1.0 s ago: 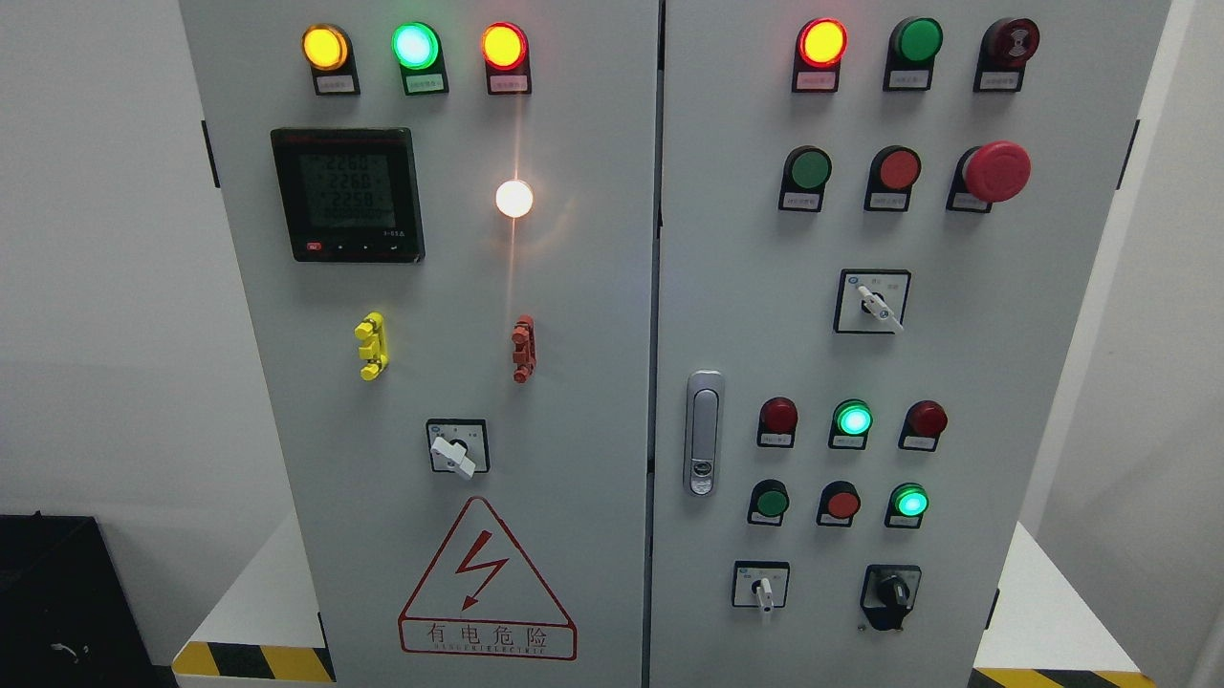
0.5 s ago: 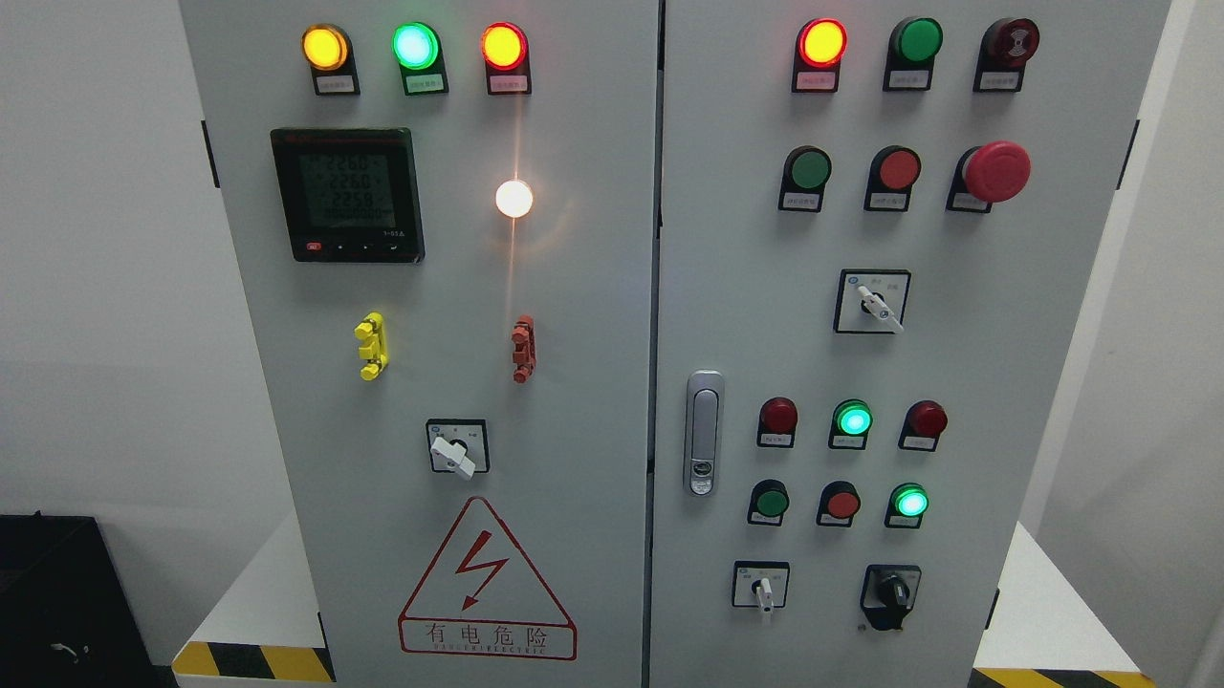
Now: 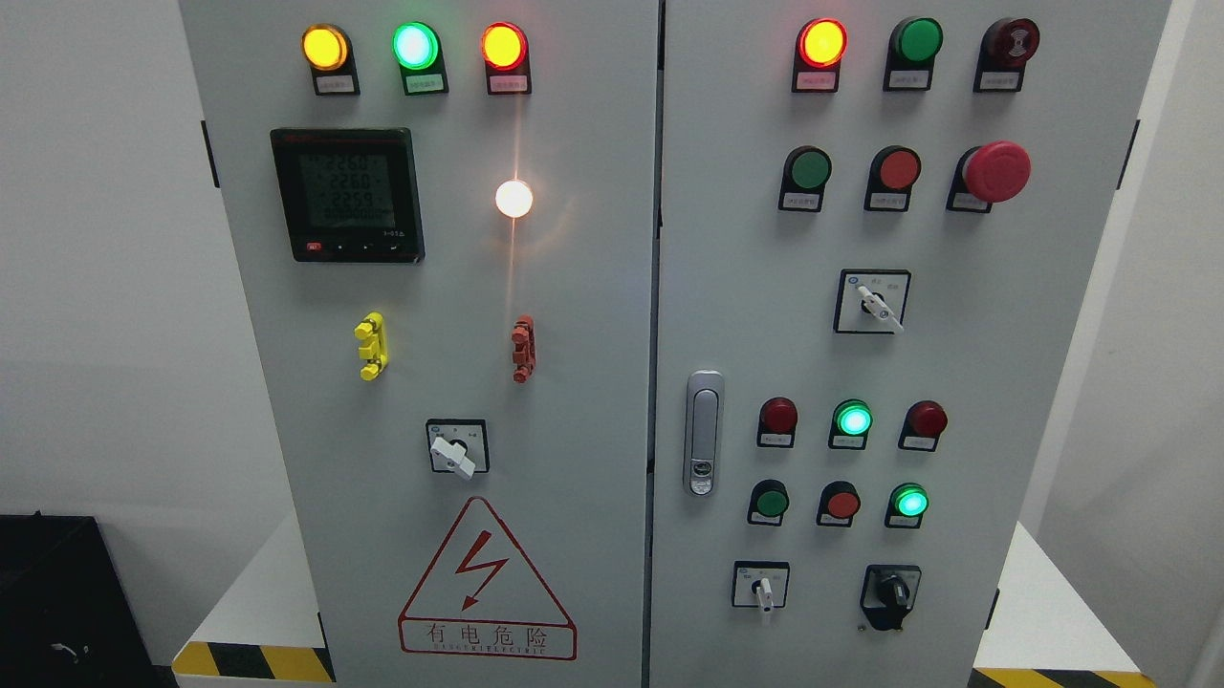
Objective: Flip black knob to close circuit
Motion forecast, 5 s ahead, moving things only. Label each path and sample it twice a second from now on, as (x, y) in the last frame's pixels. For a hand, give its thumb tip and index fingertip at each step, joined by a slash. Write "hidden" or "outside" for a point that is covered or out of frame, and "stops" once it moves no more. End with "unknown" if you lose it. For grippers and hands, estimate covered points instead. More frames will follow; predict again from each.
right robot hand: outside outside outside outside outside outside outside (848, 660)/(919, 664) (851, 644)/(923, 647) (859, 626)/(930, 632) (867, 617)/(938, 621)

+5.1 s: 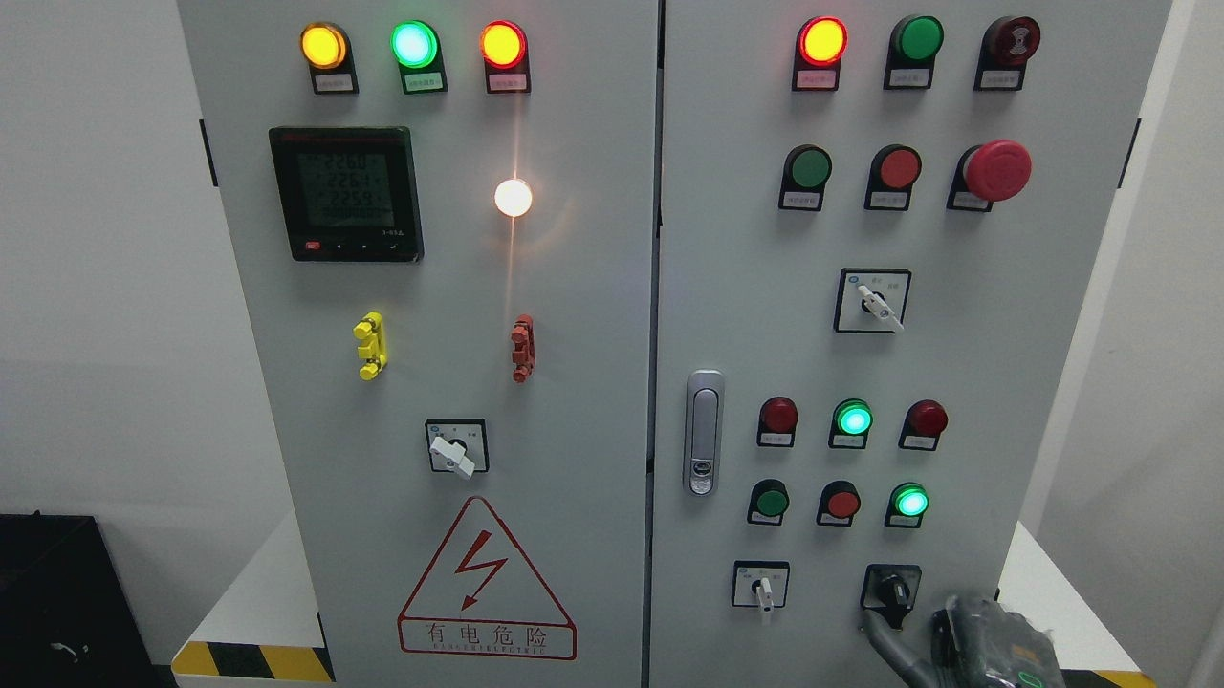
right robot hand: (868, 615)/(939, 619) (874, 615)/(947, 621) (882, 617)/(956, 621) (891, 619)/(966, 619) (900, 619)/(972, 619) (903, 619)/(977, 619) (885, 612)/(960, 613) (885, 640)/(955, 644) (875, 660)/(921, 667) (882, 667)/(925, 677) (894, 671)/(940, 685)

